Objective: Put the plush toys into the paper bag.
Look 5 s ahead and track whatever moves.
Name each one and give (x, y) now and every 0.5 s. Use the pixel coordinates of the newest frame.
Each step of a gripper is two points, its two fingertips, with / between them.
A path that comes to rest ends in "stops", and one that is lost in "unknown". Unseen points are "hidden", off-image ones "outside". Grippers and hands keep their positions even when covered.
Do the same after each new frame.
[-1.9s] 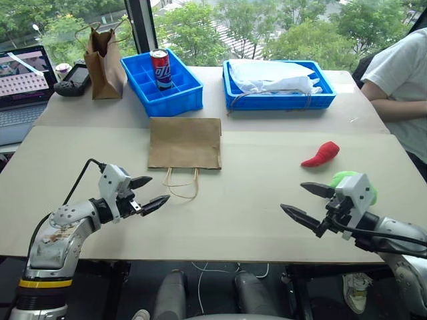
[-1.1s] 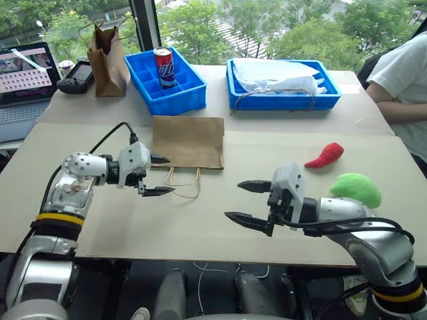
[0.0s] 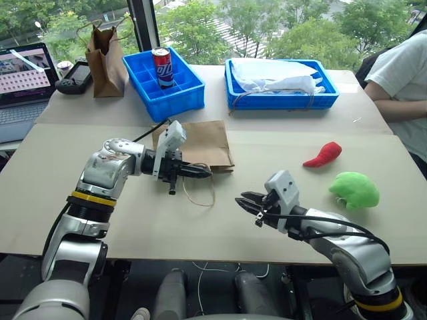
brown paper bag: (193, 148) (195, 150) (197, 152) (199, 154) (196, 158) (193, 153) (191, 146) stops
green plush toy: (354, 189) (354, 189) (354, 189) (354, 189) (350, 187) (348, 186) (350, 188) (353, 190) (354, 190) hidden (360, 182)
left gripper: (211, 171)/(212, 175) (218, 164)/(219, 167) (226, 156)/(227, 160) (232, 155)/(233, 159) (235, 144)/(236, 148) (224, 103)/(224, 106) (216, 71)/(216, 74) (217, 71)/(217, 74) (221, 77)/(221, 80) (225, 81)/(225, 84) (229, 85)/(229, 88)
right gripper: (240, 194)/(235, 199) (229, 186)/(226, 190) (219, 178)/(216, 181) (213, 170)/(211, 173) (209, 169)/(207, 172) (208, 171)/(206, 174) (210, 172)/(208, 175) (215, 176)/(213, 179) (245, 153)/(229, 163) (312, 142)/(291, 153) (349, 165)/(338, 174)

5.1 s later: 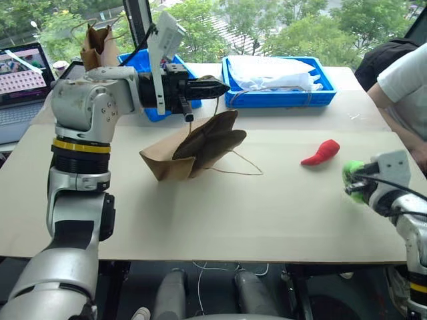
brown paper bag: (192, 147) (202, 149) (187, 148) (187, 146) (198, 147) (205, 152) (211, 158) (210, 160) (211, 161) (212, 160) (207, 154)
green plush toy: (360, 182) (244, 142) (217, 163) (202, 161) (205, 152) (206, 151) (211, 159) (210, 160) (212, 161) (216, 161) (211, 155)
red chili plush toy: (324, 154) hidden (324, 154) (324, 154) (324, 154) (324, 154) (324, 154) (323, 155) (311, 160) (254, 155) (233, 144)
left gripper: (230, 86)/(230, 89) (240, 88)/(240, 91) (248, 89)/(248, 91) (255, 89)/(255, 92) (260, 91)/(260, 94) (259, 93)/(259, 96) (259, 95)/(259, 98) (259, 96)/(259, 99) (258, 98)/(258, 101) (260, 100)/(260, 103) (262, 99)/(262, 102)
right gripper: (357, 169)/(348, 178) (237, 135)/(230, 139) (215, 160)/(208, 168) (194, 161)/(191, 157) (199, 151)/(195, 146) (219, 136)/(208, 155) (274, 127)/(254, 151) (322, 141)/(311, 150) (311, 154)/(303, 159) (254, 152)/(248, 159) (235, 140)/(225, 146)

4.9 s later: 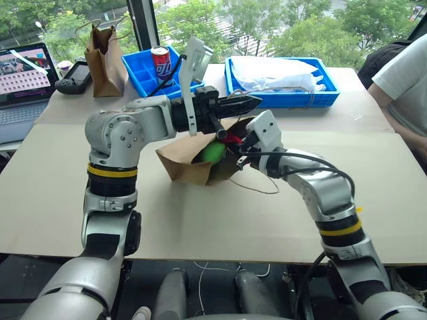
brown paper bag: (207, 153) (204, 157) (208, 164) (208, 165) (209, 165) (214, 161) (226, 161) (221, 162) stops
green plush toy: (211, 154) (210, 158) (218, 162) (221, 163) (222, 163) (225, 159) (225, 156) (221, 158) (217, 157) stops
red chili plush toy: (234, 142) (232, 153) (239, 161) (241, 163) (242, 163) (242, 151) (236, 140) (227, 147) stops
left gripper: (262, 99)/(262, 102) (262, 99)/(262, 101) (265, 99)/(265, 102) (268, 98)/(268, 101) (268, 99)/(268, 101) (255, 96)/(256, 98) (218, 94)/(218, 97) (217, 113)/(218, 115) (205, 114)/(207, 119) (168, 139)/(175, 157) (180, 153)/(191, 174)
right gripper: (233, 141)/(227, 146) (241, 136)/(219, 148) (280, 141)/(258, 151) (274, 192)/(267, 196) (269, 188)/(266, 190) (269, 146)/(266, 148) (246, 105)/(242, 109) (253, 141)/(251, 144) (263, 134)/(260, 136) (314, 126)/(310, 128) (266, 173)/(258, 180)

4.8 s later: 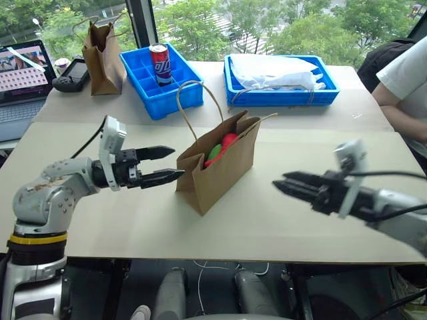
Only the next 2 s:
brown paper bag: (218, 162) (220, 162) (225, 161) (234, 164) (236, 173)
red chili plush toy: (223, 147) (226, 146) (235, 145) (250, 153) (253, 164)
left gripper: (175, 150)/(185, 172) (187, 156)/(200, 177) (197, 161)/(206, 172) (201, 161)/(203, 164) (197, 161)/(201, 170)
right gripper: (282, 175)/(272, 183) (242, 172)/(236, 176) (220, 171)/(217, 174) (262, 198)/(259, 200) (288, 212)/(285, 214)

